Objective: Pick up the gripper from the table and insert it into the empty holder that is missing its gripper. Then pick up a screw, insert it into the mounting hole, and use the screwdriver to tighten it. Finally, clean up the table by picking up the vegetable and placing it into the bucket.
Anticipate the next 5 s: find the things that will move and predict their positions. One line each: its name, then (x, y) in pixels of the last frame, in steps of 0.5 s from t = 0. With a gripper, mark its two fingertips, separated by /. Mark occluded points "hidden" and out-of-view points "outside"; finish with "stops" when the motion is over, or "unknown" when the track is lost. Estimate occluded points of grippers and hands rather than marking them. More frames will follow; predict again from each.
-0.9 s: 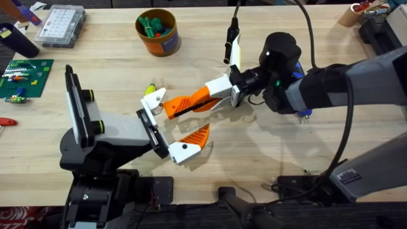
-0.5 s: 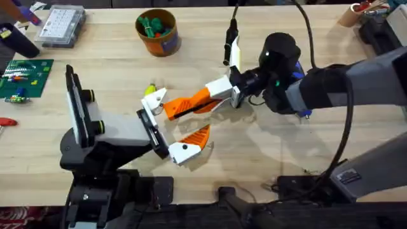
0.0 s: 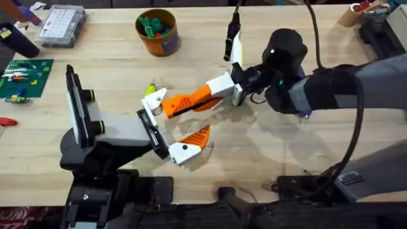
orange gripper finger: (179, 105) (179, 104) (178, 103) (175, 105) (173, 102) (172, 101) stops
robot's right gripper: (192, 103)/(192, 103) (191, 102)/(191, 102) (191, 100)/(191, 100) (187, 103)/(187, 103) (185, 99)/(185, 99) (182, 95)/(182, 95) (179, 97)/(179, 97) (177, 96)/(177, 96) (176, 96)/(176, 96) (176, 96)/(176, 96) (173, 91)/(177, 100)

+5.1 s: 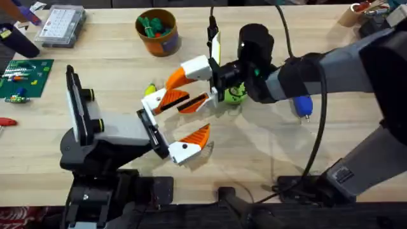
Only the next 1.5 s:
robot's right gripper: (169, 87)/(178, 106) (168, 84)/(177, 105) (170, 82)/(182, 102) (199, 63)/(215, 80)

